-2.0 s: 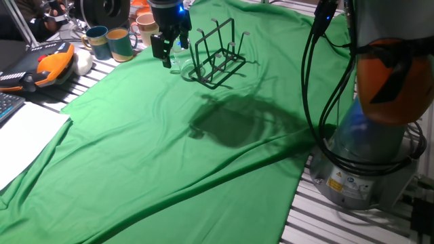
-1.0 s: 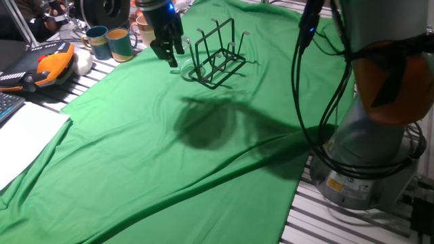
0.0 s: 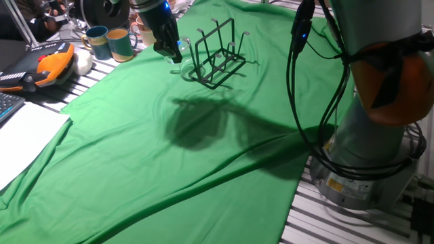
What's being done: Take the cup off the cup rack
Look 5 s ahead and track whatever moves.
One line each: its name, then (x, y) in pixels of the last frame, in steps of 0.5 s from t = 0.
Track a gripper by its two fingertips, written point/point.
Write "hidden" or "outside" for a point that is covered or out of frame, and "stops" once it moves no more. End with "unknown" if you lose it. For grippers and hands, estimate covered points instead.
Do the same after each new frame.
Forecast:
gripper: (178, 61)/(179, 59) (178, 61)/(179, 59) (178, 61)/(179, 59) (178, 61)/(179, 59) (177, 61)/(178, 59) (177, 61)/(178, 59) (177, 61)/(178, 59) (177, 62)/(179, 58) (171, 51)/(175, 42) (169, 44)/(173, 35) (171, 41)/(172, 39)

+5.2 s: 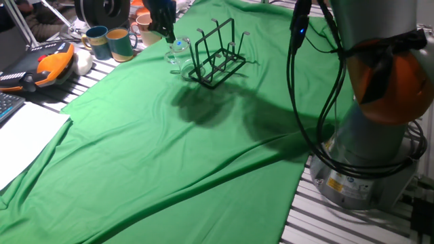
gripper: (171, 41)/(172, 39) (170, 43)/(173, 36) (163, 43)/(168, 32) (161, 43)/(165, 34) (161, 47)/(165, 37) (165, 49)/(168, 40) (170, 55)/(173, 46) (172, 52)/(173, 47) (171, 53)/(173, 46) (170, 53)/(173, 43) (169, 49)/(172, 39)

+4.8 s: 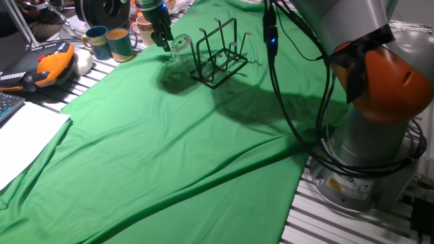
clear glass mug: (190, 58) (191, 57) (194, 56) (196, 55) (191, 49) (186, 40) (188, 27) (186, 29) (187, 43) (186, 65) (187, 79)
gripper: (168, 49)/(170, 39) (171, 51)/(174, 41) (176, 54)/(178, 48) (179, 54)/(180, 50) (173, 49)/(174, 45) (167, 40)/(169, 37) (171, 30)/(173, 26) (170, 23)/(173, 19) (170, 38)/(173, 35) (169, 58)/(174, 56) (171, 73)/(175, 70)

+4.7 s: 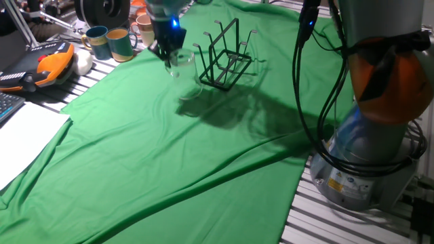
clear glass mug: (185, 74) (188, 83) (191, 91) (192, 95) stops
gripper: (169, 64)/(173, 61) (173, 77)/(176, 74) (176, 81)/(180, 78) (178, 85)/(182, 81) (175, 85)/(184, 77) (172, 74)/(182, 65) (174, 73)/(180, 66) (176, 70)/(178, 69) stops

